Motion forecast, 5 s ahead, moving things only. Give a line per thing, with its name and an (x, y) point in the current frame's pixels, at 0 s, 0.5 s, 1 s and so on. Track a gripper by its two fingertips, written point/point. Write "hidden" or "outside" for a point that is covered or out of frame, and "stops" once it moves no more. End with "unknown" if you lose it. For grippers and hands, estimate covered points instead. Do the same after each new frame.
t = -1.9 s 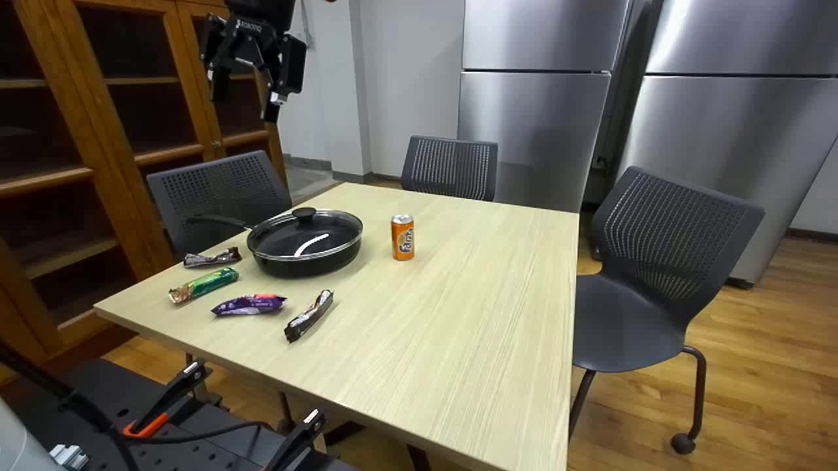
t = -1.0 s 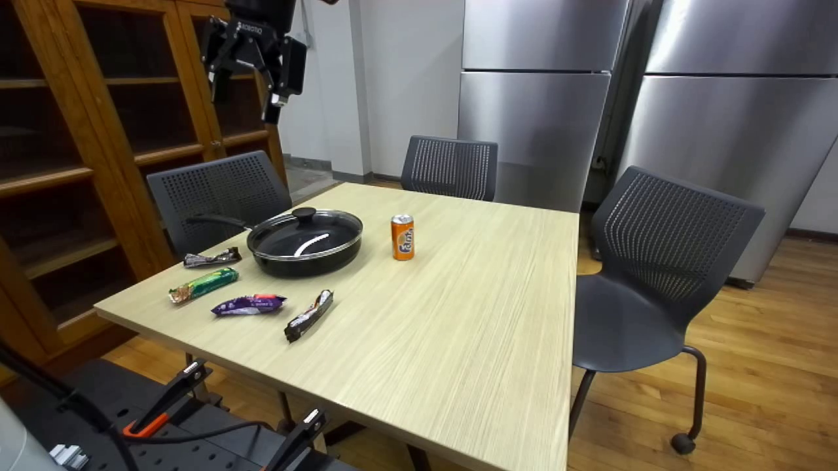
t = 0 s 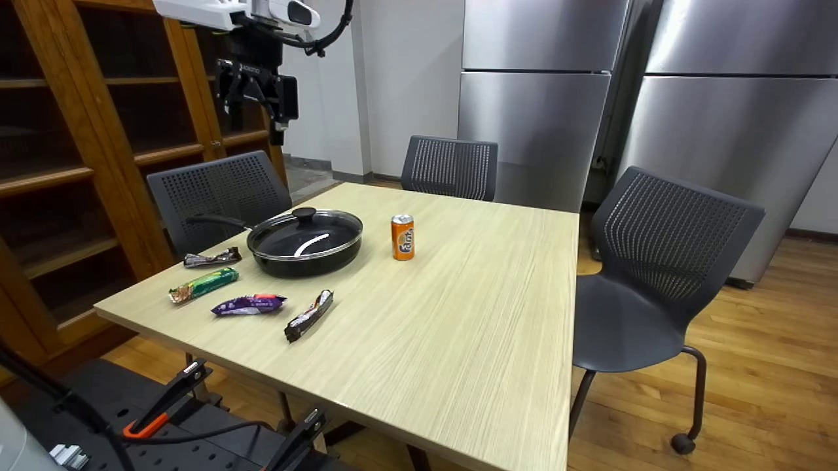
gripper: (279, 144)/(240, 132) (286, 155)/(251, 143) (295, 163)/(263, 152) (296, 163)/(263, 152) (298, 177)/(268, 165) (299, 184)/(272, 173) (303, 193)/(280, 182) (304, 201)/(282, 191) (304, 207)/(285, 197) (308, 212)/(291, 202) (311, 218)/(295, 208)

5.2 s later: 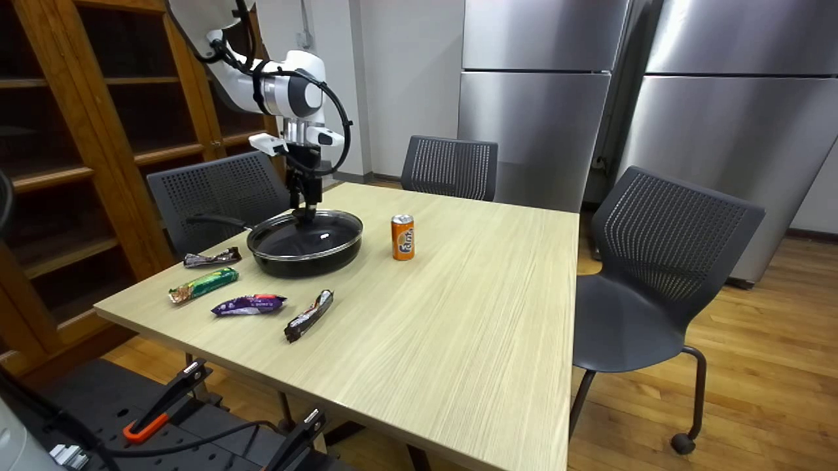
glass lid with black knob: (304, 233) (304, 233) (304, 232) (305, 226) (309, 215) (319, 207) (336, 204) (357, 210) (378, 217) (399, 232) (412, 258)
gripper: (312, 219)/(295, 210) (311, 221)/(298, 213) (310, 221)/(299, 215) (309, 214)/(298, 208) (312, 200)/(302, 195) (322, 194)/(311, 188) (336, 188)/(325, 182) (355, 190)/(344, 182) (378, 197)/(367, 188) (400, 217)/(389, 206) (415, 243)/(407, 229)

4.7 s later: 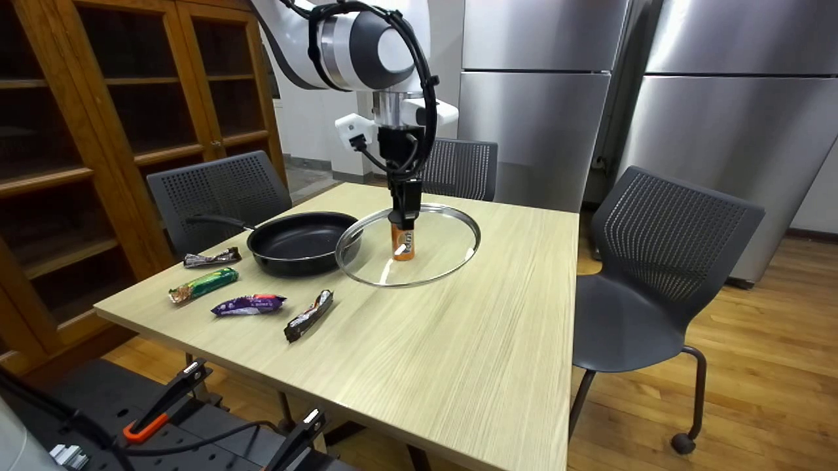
glass lid with black knob: (409, 245) (415, 270) (414, 289) (414, 306) (415, 313) (416, 318) stops
gripper: (409, 229)/(399, 217) (418, 255)/(410, 240) (416, 273)/(411, 256) (413, 293)/(411, 274) (414, 301)/(414, 282) (416, 305)/(416, 286) (416, 307)/(416, 288) (421, 304)/(420, 281) (420, 287)/(416, 260) (403, 263)/(391, 239) (365, 255)/(344, 237)

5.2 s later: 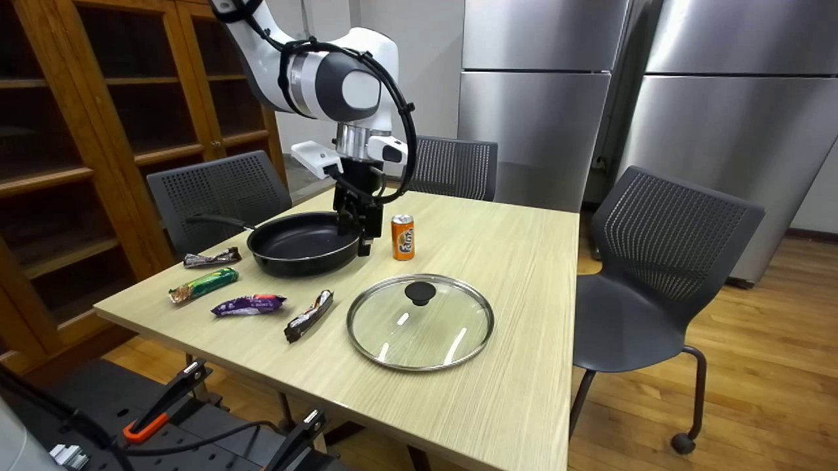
dark brown snack bar: (309, 315) (309, 315) (309, 315) (309, 315) (309, 315) (309, 315) (309, 315) (308, 314) (303, 303) (300, 277) (297, 253)
gripper: (364, 255)/(343, 237) (365, 256)/(343, 238) (373, 268)/(347, 253) (367, 282)/(335, 270) (347, 293)/(312, 283) (332, 312)/(293, 303) (330, 322)/(292, 314) (319, 319)/(301, 315) (311, 303)/(306, 302) (308, 275)/(304, 274) (304, 254)/(299, 253)

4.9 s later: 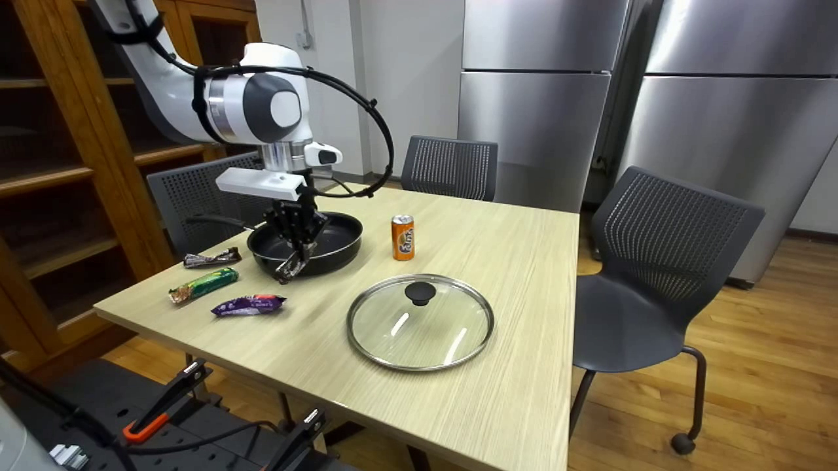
dark brown snack bar: (297, 259) (298, 237) (308, 216) (316, 222) (323, 228) (329, 235) (329, 243) (329, 248) stops
gripper: (305, 259)/(300, 258) (305, 236)/(301, 235) (314, 217)/(310, 216) (322, 220)/(318, 219) (328, 230)/(324, 229) (335, 238)/(331, 237) (334, 246)/(330, 245) (341, 243)/(318, 240) (338, 230)/(304, 226) (324, 236)/(289, 232) (307, 252)/(271, 247)

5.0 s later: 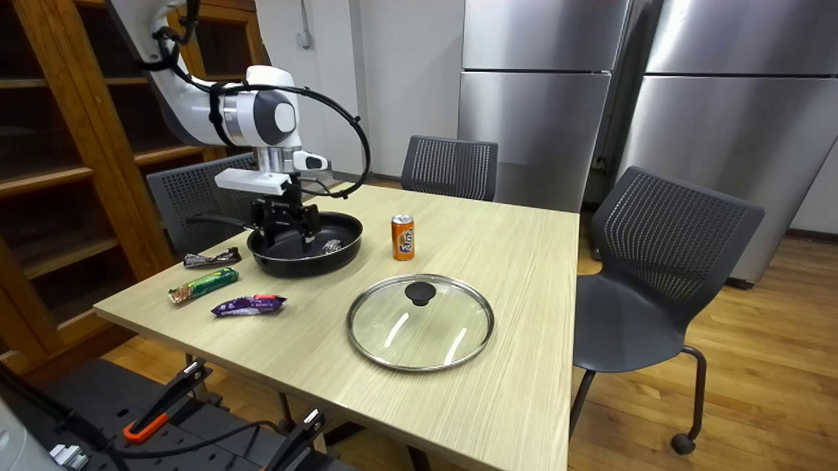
purple snack bar: (249, 305) (249, 305) (249, 305) (249, 305) (249, 305) (249, 305) (248, 300) (247, 294) (246, 287) (254, 265) (270, 238)
gripper: (307, 252)/(271, 247) (290, 266)/(256, 260) (277, 282)/(246, 272) (264, 290)/(239, 277) (257, 297)/(238, 281) (253, 310)/(237, 292) (249, 312)/(241, 301) (247, 308)/(245, 305) (245, 293)/(243, 290) (251, 268)/(249, 266) (272, 241)/(269, 239)

